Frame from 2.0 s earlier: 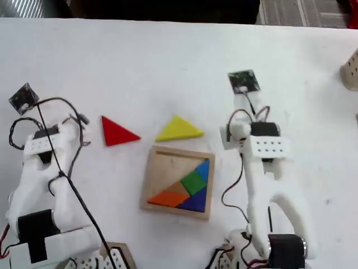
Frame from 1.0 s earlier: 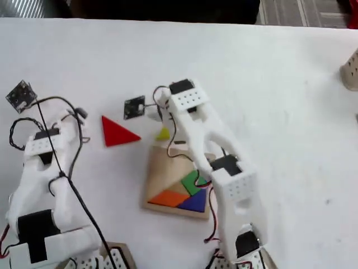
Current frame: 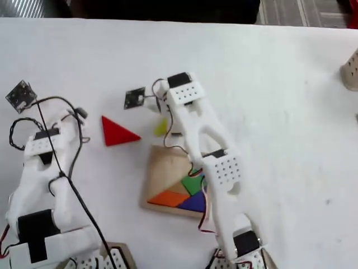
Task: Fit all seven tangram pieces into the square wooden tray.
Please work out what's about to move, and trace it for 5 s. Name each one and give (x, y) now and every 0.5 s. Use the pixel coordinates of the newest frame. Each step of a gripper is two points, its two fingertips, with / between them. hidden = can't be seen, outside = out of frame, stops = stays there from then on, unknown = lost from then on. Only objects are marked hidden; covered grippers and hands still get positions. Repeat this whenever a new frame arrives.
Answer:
yellow triangle piece: (176, 126) (159, 120) (153, 118) (153, 118) (154, 119) (171, 116) (199, 112) (215, 115) (223, 120) (230, 122) (233, 126)
right gripper: (180, 117)/(179, 136) (179, 114)/(178, 131) (174, 108)/(172, 118) (160, 108)/(157, 114) (154, 113)/(151, 119) (171, 113)/(167, 118) (200, 109)/(195, 114) (216, 111)/(210, 115) (225, 115)/(219, 120) (233, 116)/(226, 122) (239, 123)/(232, 129)

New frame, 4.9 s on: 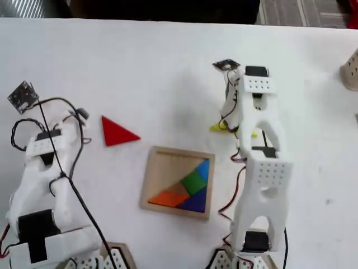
yellow triangle piece: (233, 126) (233, 126) (233, 126) (235, 127) (236, 127) (236, 128) (224, 136) (194, 153) (163, 171) (158, 176) (159, 178)
right gripper: (237, 123)/(230, 129) (243, 123)/(237, 128) (242, 119)/(235, 136) (238, 120)/(233, 135) (237, 120)/(233, 135) (239, 122)/(234, 134) (227, 130)/(221, 138) (197, 146)/(190, 151) (166, 162)/(158, 164) (160, 167)/(152, 169) (160, 169)/(152, 173)

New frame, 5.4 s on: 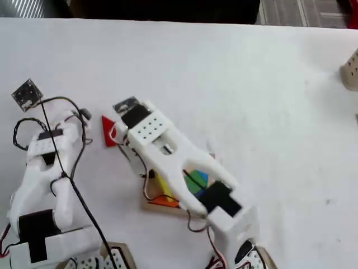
yellow triangle piece: (160, 179) (160, 179) (159, 178) (159, 178) (159, 178) (159, 178) (159, 178) (160, 180) (160, 183) (161, 184) (167, 185)
left gripper: (63, 126)/(68, 123) (72, 126)/(78, 124) (83, 126)/(89, 124) (86, 127)/(92, 126) (92, 130)/(98, 129) (108, 141)/(114, 140) (125, 151)/(131, 151) (125, 152)/(131, 152) (125, 152)/(131, 152) (126, 162)/(132, 162) (142, 175)/(149, 176)
right gripper: (161, 171)/(152, 176) (212, 154)/(204, 157) (258, 146)/(250, 146) (259, 148)/(251, 148) stops

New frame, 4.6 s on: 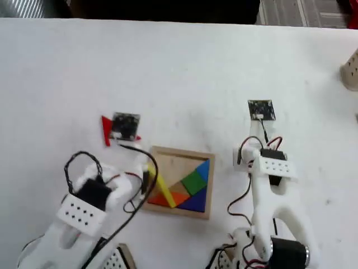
yellow triangle piece: (161, 184) (168, 185) (177, 177) (170, 177) (165, 176) (162, 174) (159, 171) (156, 169) stops
square wooden tray: (178, 183) (178, 183) (178, 183) (178, 183) (178, 183) (177, 181) (175, 178) (172, 175) stops
left gripper: (126, 171)/(133, 172) (146, 176)/(153, 177) (151, 168)/(158, 169) (163, 175)/(169, 177) (170, 182)/(176, 184) (165, 183)/(172, 185) (155, 180)/(161, 181) (145, 176)/(151, 177) (144, 176)/(150, 177) (148, 168)/(155, 169) (149, 168)/(155, 169)

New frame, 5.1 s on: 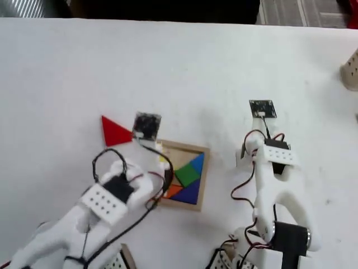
red triangle piece: (117, 133) (117, 133) (117, 133) (117, 133) (117, 133) (117, 133) (117, 133) (117, 133) (119, 132) (139, 127) (146, 125)
left gripper: (149, 168)/(155, 169) (153, 183)/(159, 185) (146, 179)/(152, 180) (118, 159)/(124, 158) (83, 147)/(89, 145) (52, 147)/(57, 144) (37, 133)/(41, 129) stops
right gripper: (258, 151)/(251, 151) (258, 151)/(251, 151) (258, 151)/(251, 151) (258, 151)/(251, 151) (258, 151)/(251, 151) (220, 137)/(214, 140) (157, 142)/(153, 147) (123, 137)/(118, 142) (125, 134)/(120, 140) (144, 127)/(140, 132) (172, 122)/(167, 127)

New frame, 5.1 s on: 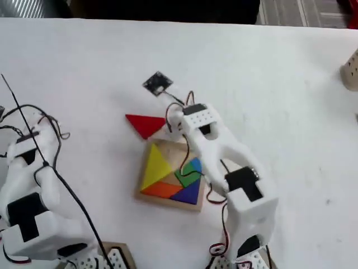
red triangle piece: (147, 124) (147, 124) (153, 123) (178, 119) (178, 119) (183, 121) (204, 129) (226, 138) (234, 141) stops
right gripper: (178, 121)/(173, 126) (164, 124)/(159, 129) (160, 126)/(155, 131) (198, 119)/(193, 124) (228, 115)/(222, 118) (195, 120)/(187, 122) (215, 127)/(206, 131) (235, 135)/(226, 140) (243, 138)/(234, 142) (244, 139)/(234, 139) (245, 140)/(235, 137)

